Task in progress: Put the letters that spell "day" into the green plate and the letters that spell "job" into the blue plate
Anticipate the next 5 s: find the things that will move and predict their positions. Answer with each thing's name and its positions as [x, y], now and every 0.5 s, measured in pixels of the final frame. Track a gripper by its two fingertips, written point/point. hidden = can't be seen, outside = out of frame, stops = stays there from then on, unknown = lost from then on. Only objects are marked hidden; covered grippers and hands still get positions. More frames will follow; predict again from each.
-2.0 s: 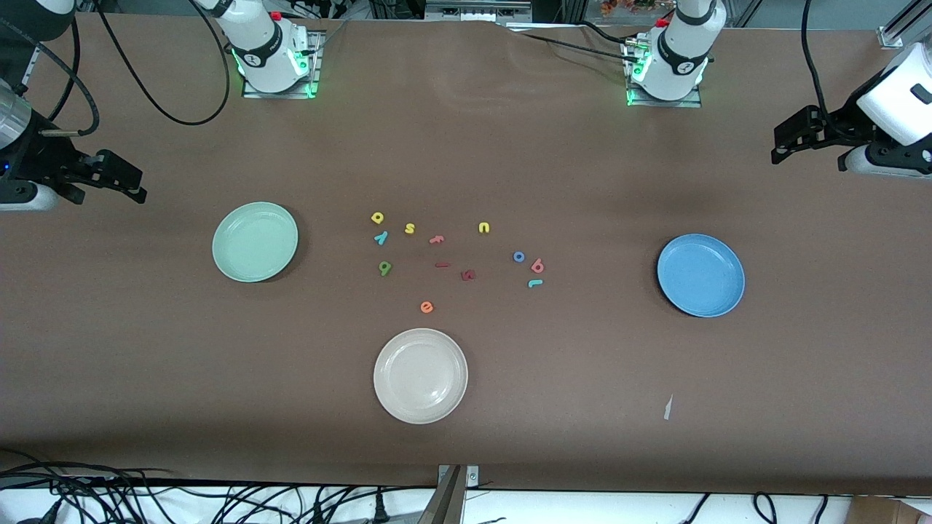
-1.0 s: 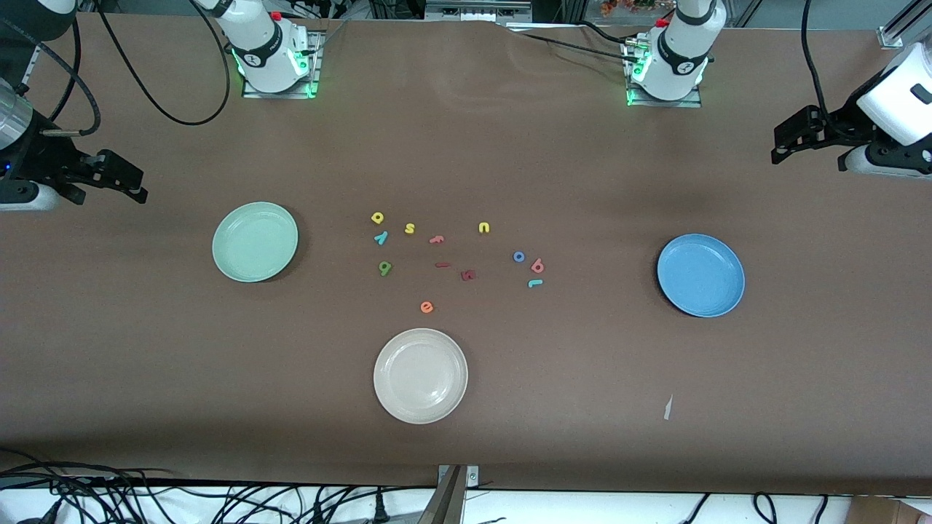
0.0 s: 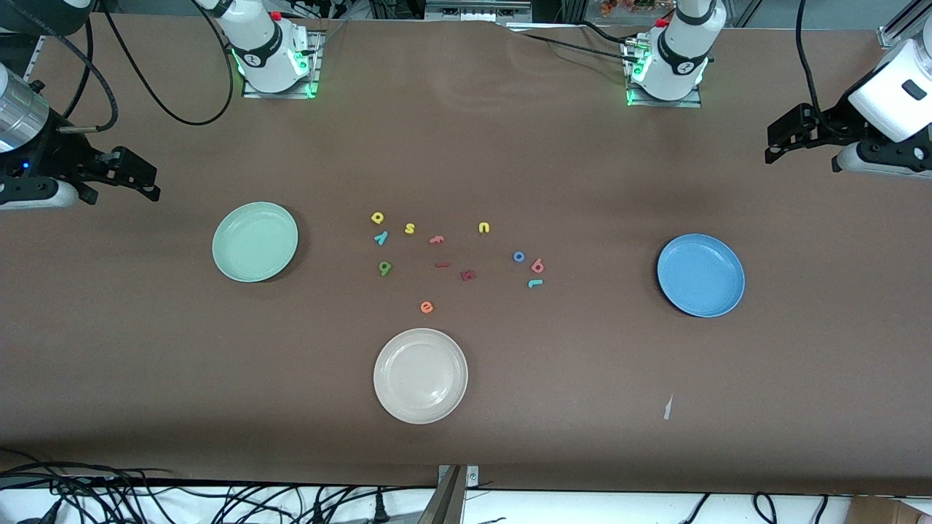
robot's left gripper: [768, 157]/[829, 165] [755, 153]/[817, 163] [735, 145]/[796, 158] [727, 162]/[785, 173] [723, 174]/[781, 186] [719, 177]/[775, 190] [777, 190]/[835, 194] [759, 184]/[813, 190] [692, 219]/[742, 229] [614, 239]/[659, 254] [549, 239]/[588, 257]
robot's right gripper: [99, 200]/[156, 197] [97, 200]/[154, 197] [94, 198]/[151, 195] [96, 197]/[153, 194] [99, 197]/[156, 194] [99, 197]/[156, 195] [85, 200]/[142, 199] [75, 198]/[132, 198] [84, 196]/[140, 196] [95, 191]/[150, 192] [185, 216]/[232, 223]

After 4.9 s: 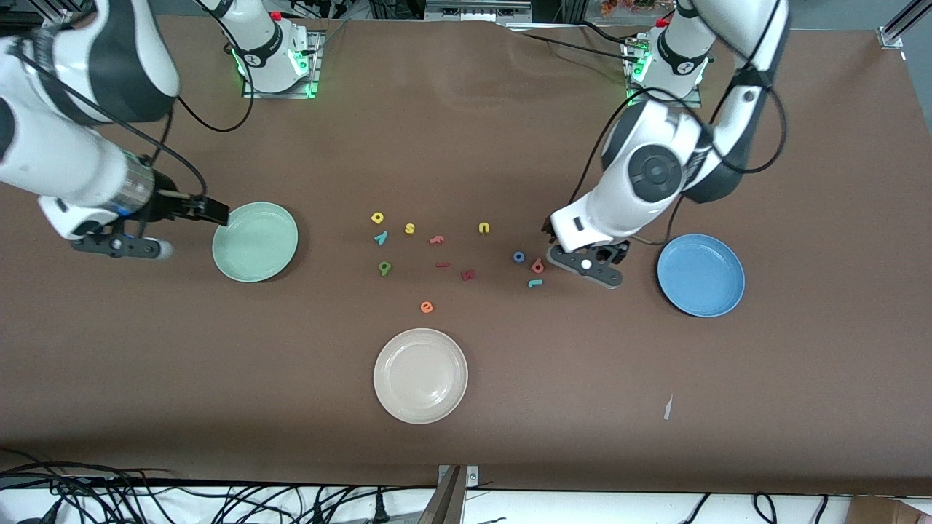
robot's left gripper: [555, 238]/[595, 256] [526, 246]/[562, 264] [508, 247]/[541, 266] [497, 246]/[529, 265] [498, 246]/[530, 265] [498, 247]/[529, 265] [495, 244]/[525, 262] [501, 246]/[523, 260] [508, 249]/[531, 263] [510, 250]/[532, 263] [517, 254]/[527, 260]
robot's right gripper: [174, 215]/[223, 220] [251, 217]/[294, 229] [320, 226]/[352, 250] [354, 228]/[376, 246] [365, 231]/[384, 246] [374, 234]/[388, 246] [374, 234]/[388, 246] [373, 242]/[380, 248] [300, 225]/[310, 231] [266, 218]/[275, 223] [258, 215]/[283, 228]

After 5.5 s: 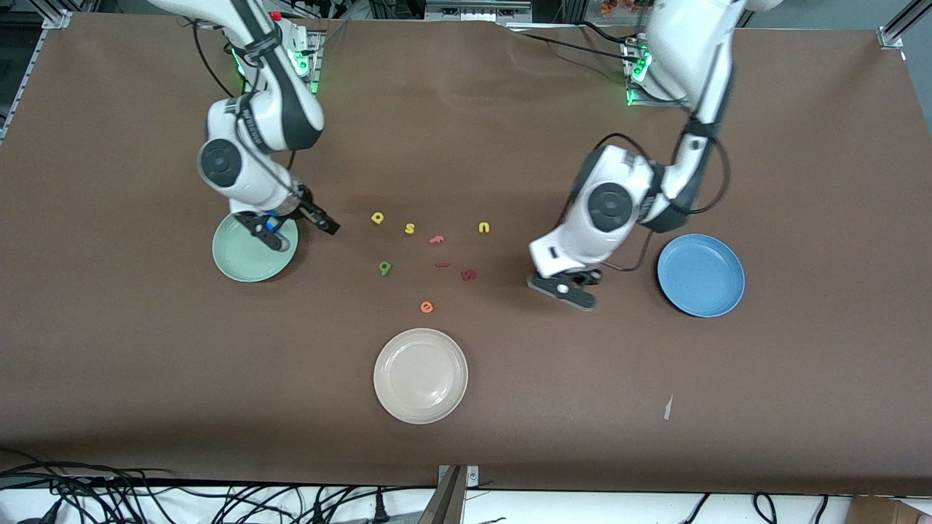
yellow letter a: [377, 217] hidden hidden hidden [307, 214] [268, 218] hidden hidden hidden hidden [234, 242]
robot's left gripper: [555, 275]/[566, 280] [667, 286]/[679, 291] [680, 270]/[691, 274] [677, 266]/[688, 270] [675, 266]/[701, 275] [600, 257]/[623, 269] [522, 241]/[544, 251] [525, 255]/[548, 265] [530, 258]/[552, 268] [533, 263]/[549, 269] [536, 267]/[547, 271]
robot's right gripper: [309, 204]/[336, 227] [357, 208]/[380, 230] [371, 218]/[380, 226] [363, 224]/[370, 230] [295, 217]/[304, 223] [258, 219]/[267, 224] [240, 221]/[250, 225] [233, 222]/[243, 225] [231, 224]/[241, 228] [226, 226]/[245, 233] [258, 228]/[291, 244]

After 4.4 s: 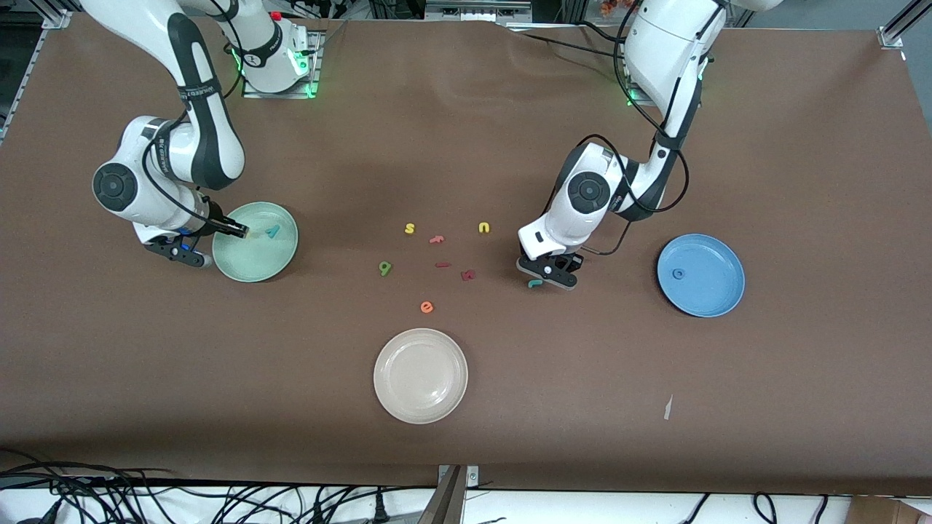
red letter b: hidden hidden hidden [656, 283] [676, 286] [681, 295] stops
robot's left gripper: [531, 261]/[552, 269] [536, 265]/[546, 269] [578, 286]/[589, 289] [656, 280]/[667, 284] [698, 264]/[712, 270] [691, 264]/[708, 271] [604, 263]/[624, 273] [544, 271]/[567, 285] [521, 277]/[542, 292] [513, 271]/[536, 289] [524, 277]/[545, 295]
robot's right gripper: [229, 227]/[243, 232] [241, 225]/[274, 240] [309, 241]/[338, 264] [361, 263]/[386, 286] [377, 255]/[400, 275] [374, 257]/[392, 273] [379, 262]/[387, 269] [352, 261]/[361, 269] [262, 245]/[273, 252] [243, 231]/[254, 235] [220, 231]/[253, 243]

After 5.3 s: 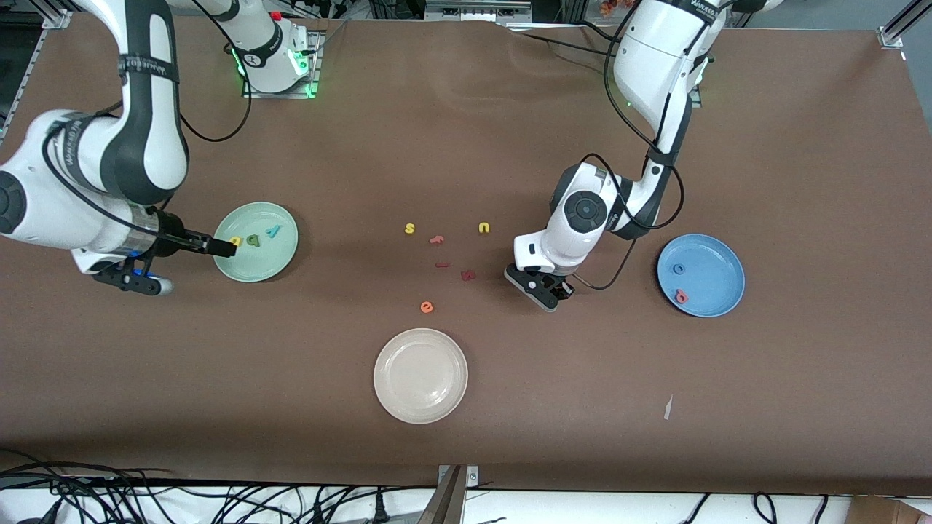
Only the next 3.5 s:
robot's left gripper: [530, 284]/[542, 294] [536, 289]/[540, 293] [608, 301]/[614, 304] [693, 287]/[700, 290] [705, 275]/[718, 282] [709, 264]/[749, 283] [746, 235]/[793, 256] [799, 183]/[857, 205]
robot's right gripper: [192, 239]/[232, 249] [155, 229]/[205, 234] [168, 208]/[218, 208] [159, 220]/[209, 217] [131, 196]/[183, 193] [118, 186]/[171, 184] [103, 190]/[155, 191] [101, 201]/[153, 202]

